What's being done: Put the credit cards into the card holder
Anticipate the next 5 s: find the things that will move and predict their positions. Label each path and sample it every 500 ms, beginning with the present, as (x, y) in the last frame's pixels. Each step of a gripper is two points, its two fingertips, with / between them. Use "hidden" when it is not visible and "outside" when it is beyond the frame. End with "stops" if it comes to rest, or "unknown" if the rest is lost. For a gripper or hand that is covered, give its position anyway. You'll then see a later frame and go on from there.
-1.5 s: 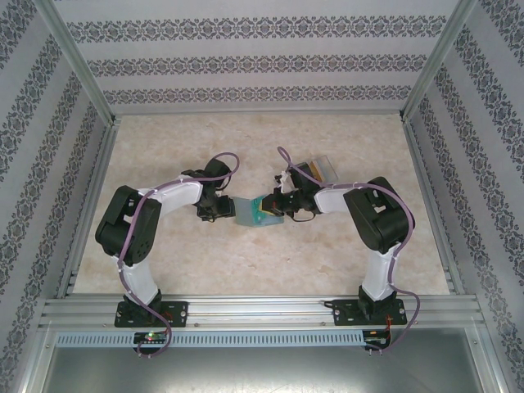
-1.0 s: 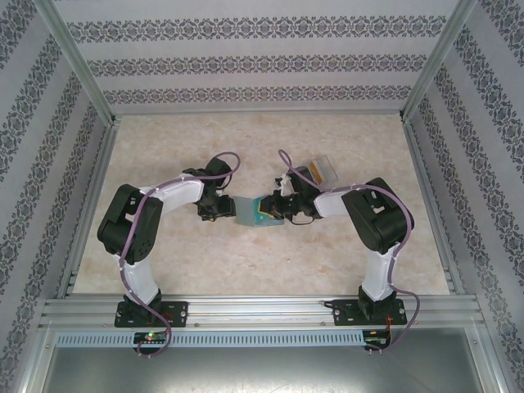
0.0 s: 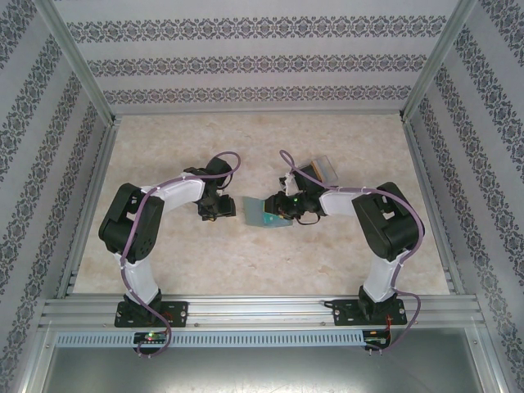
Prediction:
robot's right gripper: (264, 210)/(271, 213) (271, 208)/(278, 211) (277, 211)/(278, 212) (273, 211)/(274, 211) (272, 213)/(273, 214) (266, 214)/(266, 214) (264, 214)/(269, 216) (266, 216)/(271, 217) (261, 219)/(264, 220) (255, 216)/(257, 217) (254, 215)/(260, 218)

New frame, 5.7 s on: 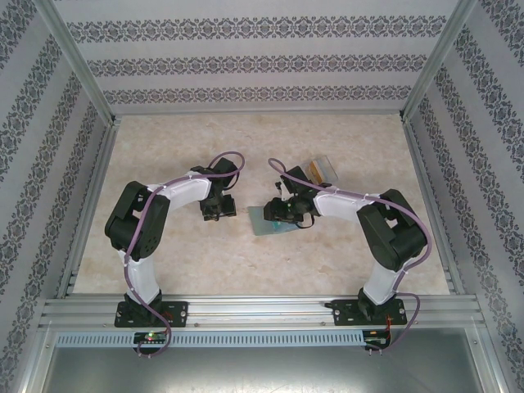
grey-green card holder: (274, 219) (274, 219) (274, 219) (274, 220) (270, 221) (267, 222) (266, 223) (266, 223) (269, 223) (270, 223) (263, 225)
teal credit card: (276, 217) (279, 216) (278, 214) (277, 215) (273, 217) (270, 219) (267, 221) (267, 221) (268, 221) (268, 221) (263, 223)
robot's left gripper: (216, 219)/(230, 217) (216, 220)/(230, 218) (216, 220)/(230, 218) (216, 220)/(230, 218) (226, 219)/(234, 219) (235, 219)/(240, 219) (235, 219)/(239, 219) (234, 219)/(239, 219) (235, 219)/(249, 218) (234, 218)/(255, 215) (216, 224)/(238, 221)
robot's right gripper: (267, 217)/(277, 218) (275, 217)/(286, 217) (277, 216)/(278, 216) (277, 218)/(277, 218) (274, 222)/(275, 222) (270, 223)/(271, 223) (268, 223)/(268, 223) (267, 224)/(267, 225) (267, 225)/(268, 226) (266, 226)/(266, 226) (263, 228)/(263, 228)

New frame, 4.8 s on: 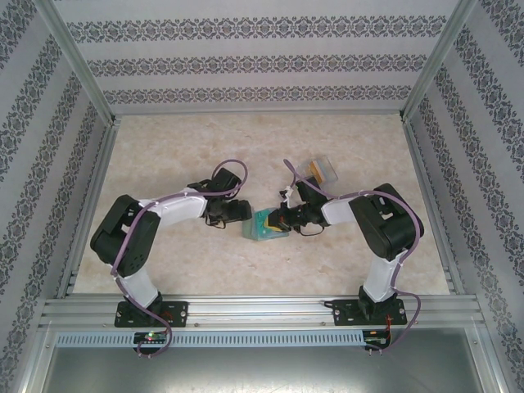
grey-green card holder: (265, 223) (260, 227) (257, 228) (260, 227) (261, 226) (262, 225) (261, 225) (259, 224) (256, 223) (253, 223) (260, 222)
robot's left gripper: (226, 220)/(246, 216) (217, 230)/(232, 228) (230, 231)/(236, 230) (234, 227)/(237, 227) (236, 226)/(238, 225) (236, 226)/(238, 226) (236, 226)/(238, 226) (234, 226)/(238, 225) (225, 229)/(231, 227) (226, 230)/(227, 229) (226, 229)/(226, 229)

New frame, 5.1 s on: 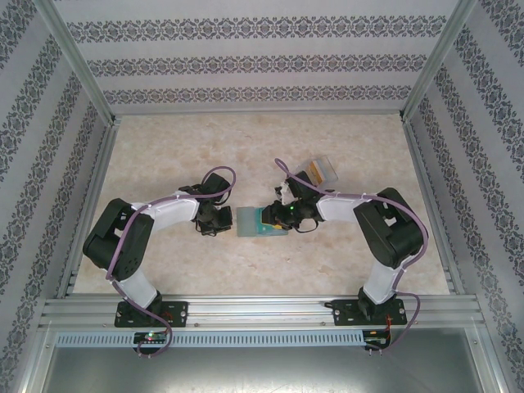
grey-green card holder: (262, 222) (265, 221) (267, 221) (267, 221) (267, 221) (268, 221) (269, 220) (271, 220) (273, 221) stops
robot's left gripper: (226, 229)/(226, 229) (226, 230)/(228, 229) (227, 230)/(228, 230) (227, 230)/(229, 230) (229, 230)/(232, 229) (236, 227)/(238, 226) (239, 226)/(241, 225) (244, 224)/(245, 224) stops
robot's right gripper: (262, 221)/(269, 224) (266, 222)/(276, 223) (271, 220)/(280, 221) (268, 219)/(278, 220) (272, 215)/(283, 216) (270, 219)/(276, 219) (269, 217)/(270, 217) (265, 219)/(265, 219) (266, 220)/(271, 221) (279, 222)/(291, 223) (277, 223)/(290, 225)

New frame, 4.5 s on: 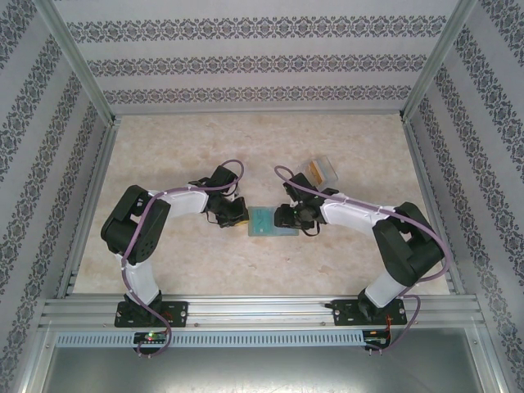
robot's left gripper: (247, 222)/(248, 221) (247, 222)/(248, 221) (248, 222)/(250, 221) (254, 218)/(256, 216) (254, 217)/(256, 216) (254, 217)/(256, 216) (255, 217)/(257, 216) (255, 217)/(257, 216) (255, 217)/(257, 215) (254, 216)/(260, 210) (245, 212)/(253, 206)
robot's right gripper: (279, 222)/(292, 223) (277, 223)/(290, 225) (258, 217)/(270, 220) (262, 203)/(274, 206) (288, 222)/(301, 226) (285, 223)/(297, 227) (285, 222)/(295, 226) (282, 220)/(292, 223) (275, 212)/(284, 215) (260, 210)/(270, 213) (313, 177)/(330, 178)

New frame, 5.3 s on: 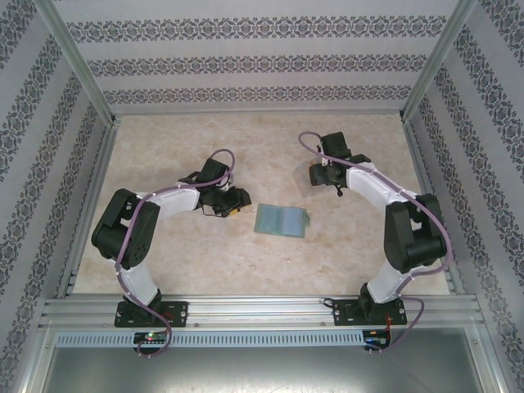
orange credit card: (314, 173) (318, 173) (323, 173) (322, 171) (302, 201) (285, 223) (284, 217) (283, 220) (282, 221) (280, 220) (275, 219)
clear plastic card box: (314, 177) (317, 176) (322, 176) (326, 176) stops
robot's left gripper: (239, 210)/(249, 204) (238, 209)/(248, 204) (238, 210)/(248, 204) (238, 210)/(248, 204) (238, 213)/(251, 209) (237, 221)/(258, 217) (239, 221)/(259, 217) stops
robot's right gripper: (317, 176)/(335, 174) (319, 170)/(336, 166) (328, 168)/(331, 167) (329, 162)/(329, 162) (295, 216)/(295, 217) (289, 221)/(289, 221) (286, 219)/(287, 219) (291, 219)/(291, 220) (287, 222)/(288, 223) (287, 220)/(287, 220) (282, 219)/(282, 219)

